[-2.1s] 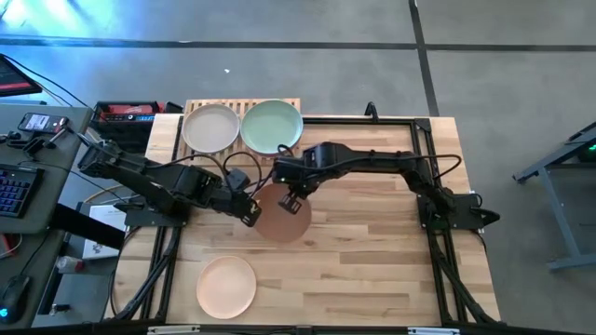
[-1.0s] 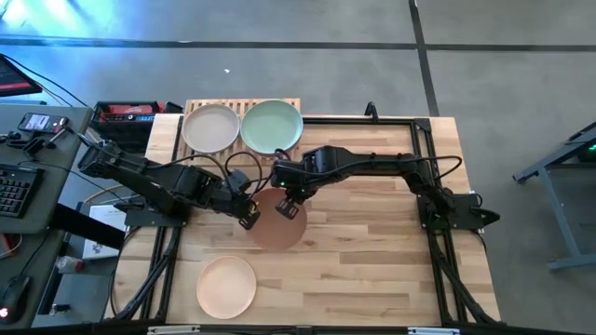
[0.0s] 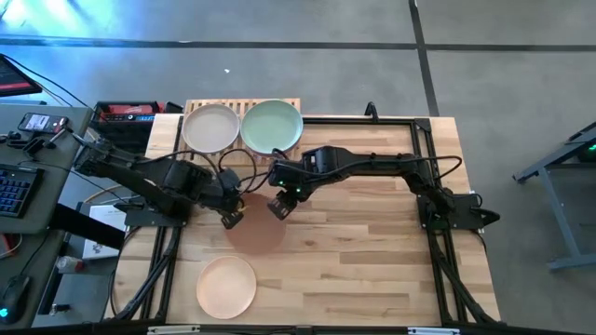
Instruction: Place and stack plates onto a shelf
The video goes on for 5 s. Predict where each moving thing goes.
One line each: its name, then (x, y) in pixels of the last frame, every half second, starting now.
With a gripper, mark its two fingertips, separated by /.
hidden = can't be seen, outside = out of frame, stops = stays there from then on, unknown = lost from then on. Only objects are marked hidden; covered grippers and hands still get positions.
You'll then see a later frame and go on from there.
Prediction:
brown plate: (255, 224) (239, 188) (223, 151) (213, 126) (208, 108) (210, 111) (208, 111) (210, 120) (210, 125) stops
robot's left gripper: (234, 202)/(234, 202) (209, 188)/(210, 188) (197, 158)/(197, 158) (177, 117)/(177, 117) (175, 115)/(175, 115) (179, 117)/(179, 117) (177, 117)/(177, 117) (180, 125)/(180, 125) (180, 131)/(180, 131) (178, 131)/(182, 131) (188, 133)/(191, 133)
robot's right gripper: (283, 202)/(289, 197) (272, 198)/(278, 192) (274, 182)/(278, 174) (281, 165)/(283, 157) (286, 155)/(287, 147) (295, 165)/(296, 157) (295, 173)/(295, 165) stops

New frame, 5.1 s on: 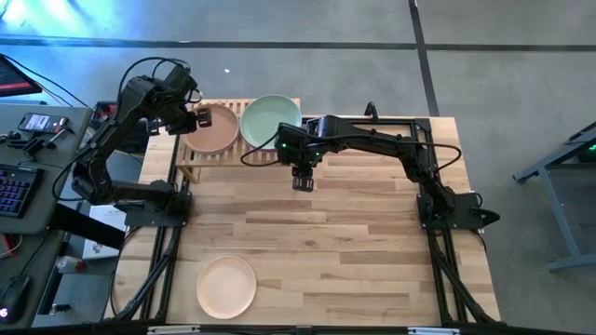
robot's left gripper: (189, 133)/(193, 132) (194, 138)/(197, 138) (196, 139)/(200, 139) (197, 137)/(200, 137) (206, 161)/(208, 162) (206, 184)/(207, 186) (205, 203)/(205, 206) (204, 225)/(205, 229) (212, 239)/(214, 244) (220, 247)/(221, 252) (223, 253)/(224, 258)
robot's right gripper: (296, 174)/(297, 165) (296, 174)/(297, 165) (296, 174)/(297, 165) (296, 174)/(297, 166) (296, 191)/(299, 184) (297, 222)/(301, 214) (298, 241)/(304, 234) stops

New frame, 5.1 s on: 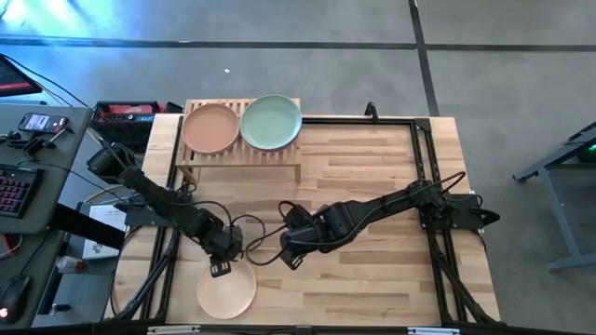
pale pink plate: (226, 288) (227, 288) (228, 288) (226, 287) (225, 274) (230, 244) (232, 205) (226, 167) (214, 126) (211, 120) (210, 119)
robot's left gripper: (224, 254)/(225, 259) (225, 255)/(226, 261) (226, 258)/(227, 261) (222, 261)/(222, 261) (215, 249)/(215, 249) (222, 223)/(222, 223) (212, 192)/(212, 193) (199, 162)/(199, 162) (183, 128)/(183, 128) (178, 123)/(178, 123) (177, 123)/(178, 123)
robot's right gripper: (295, 241)/(301, 234) (294, 241)/(301, 234) (294, 241)/(301, 234) (294, 240)/(300, 233) (293, 236)/(300, 229) (291, 219)/(297, 212) (301, 193)/(306, 186) (307, 177)/(310, 169) (311, 164)/(313, 155) stops

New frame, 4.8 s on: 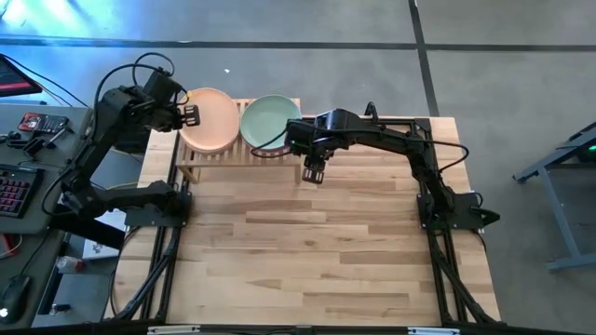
robot's left gripper: (178, 123)/(179, 123) (177, 123)/(178, 123) (180, 123)/(180, 123) (179, 124)/(182, 124) (178, 124)/(183, 124) (188, 130)/(192, 131) (205, 132)/(208, 134) (210, 151)/(211, 155) (214, 172)/(213, 177) (221, 180)/(220, 184) (225, 171)/(225, 175)
robot's right gripper: (312, 162)/(314, 154) (311, 163)/(314, 155) (311, 163)/(314, 155) (311, 163)/(314, 155) (311, 162)/(314, 155) (311, 164)/(314, 157) (291, 165)/(295, 159) (267, 176)/(273, 171) (236, 184)/(240, 178) (232, 175)/(235, 169) (236, 164)/(238, 157)

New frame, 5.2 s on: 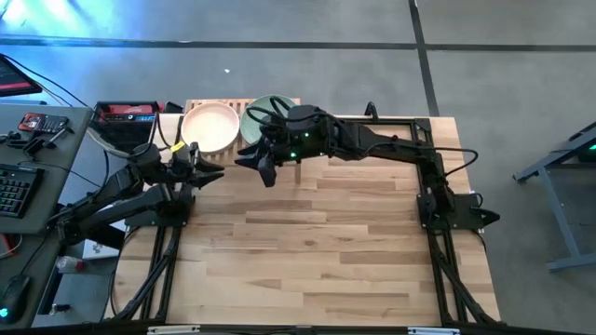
robot's left gripper: (225, 170)/(225, 174) (226, 165)/(226, 169) (234, 179)/(234, 183) (234, 185)/(234, 189) (238, 194)/(238, 199) stops
robot's right gripper: (236, 160)/(239, 153) (237, 152)/(240, 146) (241, 156)/(244, 149) (243, 154)/(246, 147) (243, 153)/(246, 146) (245, 151)/(248, 144) (254, 142)/(257, 135) (294, 132)/(297, 123) (333, 119)/(335, 109) (365, 133)/(367, 124) (385, 154)/(386, 147)

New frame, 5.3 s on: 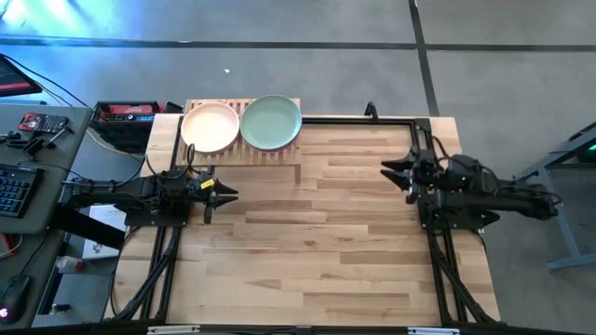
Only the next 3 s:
robot's right gripper: (380, 169)/(381, 162) (372, 186)/(372, 179) (369, 191)/(369, 185) stops

